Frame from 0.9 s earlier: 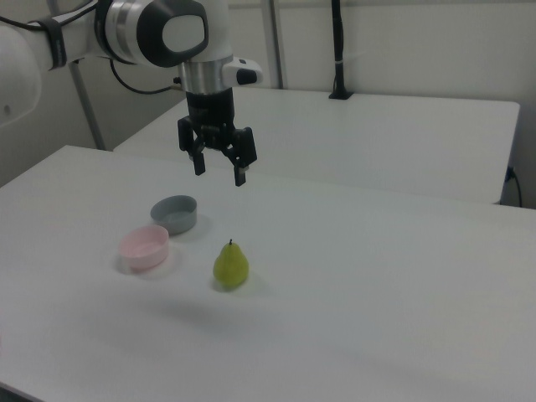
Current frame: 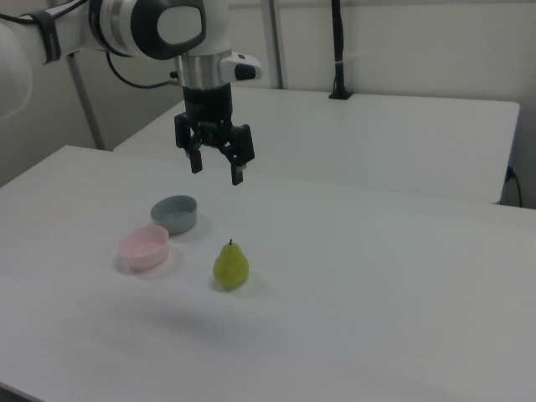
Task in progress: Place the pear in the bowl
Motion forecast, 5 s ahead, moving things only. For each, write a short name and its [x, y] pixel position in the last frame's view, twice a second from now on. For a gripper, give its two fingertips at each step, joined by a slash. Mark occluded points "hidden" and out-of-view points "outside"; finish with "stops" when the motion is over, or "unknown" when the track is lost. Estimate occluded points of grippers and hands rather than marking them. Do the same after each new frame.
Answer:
green pear: [231, 266] [231, 266] [231, 266] [231, 266] [231, 266] [229, 267] [225, 267] [221, 249] [216, 226] [202, 205] [138, 193]
gripper: [237, 183]/[200, 173] [237, 183]/[200, 173] [230, 190]/[193, 181] [233, 195]/[196, 186] [240, 226]/[203, 218] [236, 246]/[200, 241] [244, 272]/[210, 269] [243, 272]/[215, 270] [252, 227]/[223, 223] [219, 210]/[191, 207] [154, 200]/[128, 199]

